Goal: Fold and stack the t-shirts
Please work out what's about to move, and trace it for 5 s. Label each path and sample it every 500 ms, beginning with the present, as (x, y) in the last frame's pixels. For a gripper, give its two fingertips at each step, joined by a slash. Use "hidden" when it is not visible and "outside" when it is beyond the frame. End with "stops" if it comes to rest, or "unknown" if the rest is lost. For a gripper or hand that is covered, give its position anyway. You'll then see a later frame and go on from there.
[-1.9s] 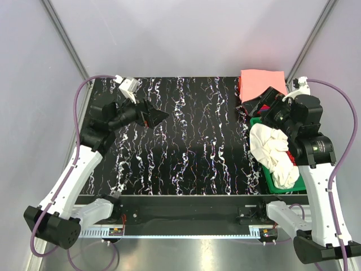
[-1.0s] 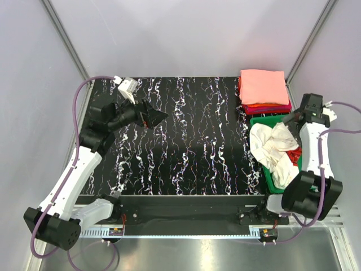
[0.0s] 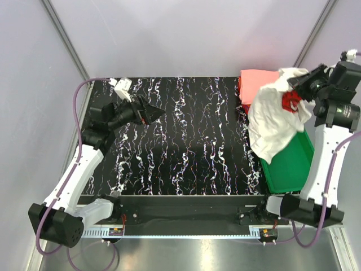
white t-shirt with red print: (276, 112) (220, 109) (194, 133) (192, 134) (190, 134) (188, 134) (181, 140) (176, 144) (177, 142) (179, 137) (181, 136)
robot's left gripper: (152, 109)/(165, 111) (149, 113)/(160, 113) (142, 132)/(155, 130) (148, 143)/(160, 137) (152, 140)/(162, 135) (161, 127)/(161, 127) (155, 125)/(155, 125) (150, 137)/(150, 137) (156, 124)/(161, 123) (134, 138)/(143, 133) (144, 147)/(147, 145)
robot's right gripper: (289, 81)/(289, 81) (233, 69)/(233, 69) (182, 111)/(188, 114) (209, 122)/(215, 126) (209, 157)/(215, 160) (212, 155)/(218, 158) (213, 144)/(221, 147) (214, 142)/(214, 142) (219, 117)/(219, 117) (223, 119)/(223, 119) (224, 120)/(224, 120)

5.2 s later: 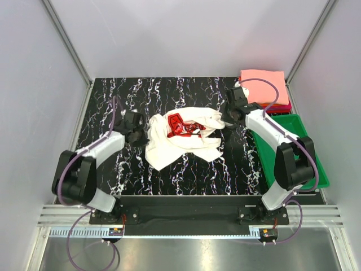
white t-shirt with red print: (182, 136) (195, 133) (194, 134) (193, 134) (193, 134) (193, 134) (193, 134) (193, 134) (192, 135) (189, 137) (187, 138)
robot's left gripper: (148, 143)/(148, 143) (164, 137)/(166, 137) (140, 125)/(148, 122) (155, 138)/(161, 136) (161, 141)/(161, 141) (145, 151)/(148, 149) (157, 147)/(163, 144) (161, 143)/(164, 141) (153, 139)/(153, 139) (138, 158)/(139, 158) (129, 156)/(134, 153)
robot's right gripper: (225, 119)/(225, 119) (236, 119)/(236, 119) (236, 119)/(236, 119) (234, 119)/(234, 119) (234, 119)/(234, 119) (237, 120)/(237, 120) (237, 120)/(237, 120) (237, 120)/(237, 120) (237, 120)/(237, 120) (238, 119)/(238, 119) (239, 117)/(239, 117)

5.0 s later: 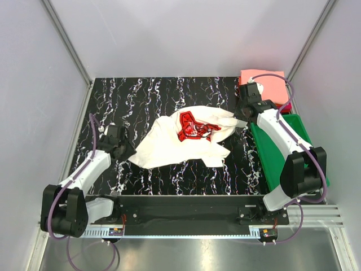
white t-shirt with red print: (187, 138) (187, 138) (187, 138) (185, 137) (174, 130) (172, 130) (180, 140) (179, 145) stops
robot's left gripper: (129, 156)/(134, 153) (128, 159)/(134, 155) (129, 158)/(131, 156) (125, 145)/(125, 145) (89, 102)/(89, 102) (59, 94)/(59, 94) (95, 107)/(95, 107) (117, 121)/(117, 121) (124, 123)/(124, 123) stops
robot's right gripper: (239, 117)/(239, 117) (239, 116)/(239, 116) (239, 116)/(239, 116) (235, 117)/(235, 117) (222, 110)/(222, 110) (245, 88)/(245, 88) (211, 96)/(211, 96) (204, 103)/(209, 104) (210, 159)/(215, 163) (205, 173)/(210, 178) (207, 178)/(211, 183)

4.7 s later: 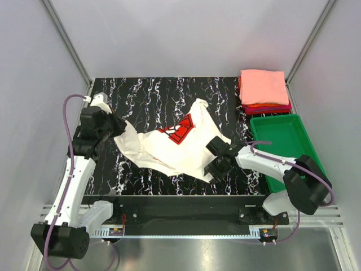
white t-shirt with red print: (179, 145) (179, 145) (176, 143) (178, 130) (195, 130) (196, 155) (176, 79) (171, 98) (173, 119) (175, 128) (175, 126)
robot's left gripper: (126, 123)/(126, 123) (126, 122)/(126, 122) (126, 123)/(126, 123) (114, 74)/(114, 74) (79, 76)/(79, 76) (110, 76)/(110, 76) (71, 30)/(71, 30) (79, 78)/(79, 78) (104, 140)/(104, 140) (101, 139)/(101, 139) (115, 127)/(115, 127)
robot's right gripper: (206, 176)/(210, 181) (207, 179)/(211, 184) (207, 181)/(207, 181) (229, 98)/(229, 98) (313, 105)/(313, 105) (226, 83)/(226, 83) (246, 26)/(246, 26) (250, 85)/(250, 85) (235, 150)/(235, 150) (234, 153)/(234, 153) (241, 155)/(241, 155)

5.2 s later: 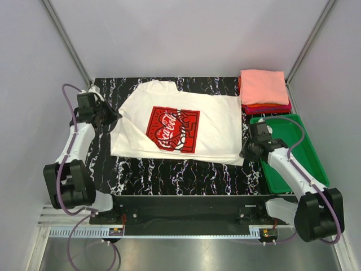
robot's left gripper: (121, 116)/(121, 116) (123, 110)/(123, 110) (120, 104)/(120, 104) (121, 103)/(121, 103) (122, 101)/(122, 101) (121, 97)/(121, 97) (122, 101)/(122, 101) (122, 101)/(122, 101) (125, 100)/(125, 100) (126, 93)/(130, 91) (130, 126)/(135, 123)
robot's right gripper: (242, 156)/(242, 156) (244, 153)/(244, 153) (243, 149)/(243, 149) (243, 146)/(243, 146) (244, 145)/(244, 145) (244, 142)/(244, 142) (244, 139)/(244, 139) (243, 136)/(245, 137) (241, 135)/(243, 136) (237, 136)/(240, 137) (219, 142)/(220, 143)

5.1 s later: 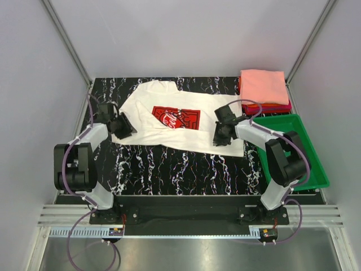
robot's left gripper: (132, 134)/(136, 131) (119, 146)/(124, 143) (114, 135)/(120, 131) (139, 130)/(145, 127) (143, 127)/(148, 124) (145, 128)/(149, 126) (149, 126)/(149, 126) (155, 116)/(155, 116) (162, 105)/(164, 104) (153, 118)/(155, 117) (170, 113)/(172, 112)
robot's right gripper: (215, 144)/(216, 145) (220, 151)/(221, 152) (221, 156)/(223, 156) (220, 151)/(223, 151) (220, 153)/(223, 153) (220, 153)/(223, 154) (220, 153)/(223, 153) (221, 153)/(224, 154) (222, 153)/(225, 153) (221, 150)/(224, 151) (221, 149)/(224, 149)

